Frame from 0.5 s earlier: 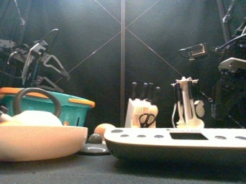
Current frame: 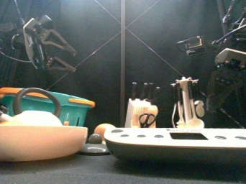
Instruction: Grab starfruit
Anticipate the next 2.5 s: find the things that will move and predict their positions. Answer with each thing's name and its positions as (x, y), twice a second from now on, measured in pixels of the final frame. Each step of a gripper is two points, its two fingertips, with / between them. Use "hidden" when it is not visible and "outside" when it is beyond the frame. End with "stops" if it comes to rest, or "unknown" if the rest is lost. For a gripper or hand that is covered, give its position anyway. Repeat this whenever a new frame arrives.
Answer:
left gripper: (75, 54)/(75, 70) (84, 54)/(84, 69) (92, 54)/(92, 69) (95, 55)/(96, 69) (96, 57)/(96, 70) (96, 58)/(96, 71)
right gripper: (207, 109)/(212, 113) (205, 114)/(210, 118) (204, 119)/(208, 123) (198, 126)/(203, 130) (190, 133)/(196, 137) (182, 140)/(188, 144)

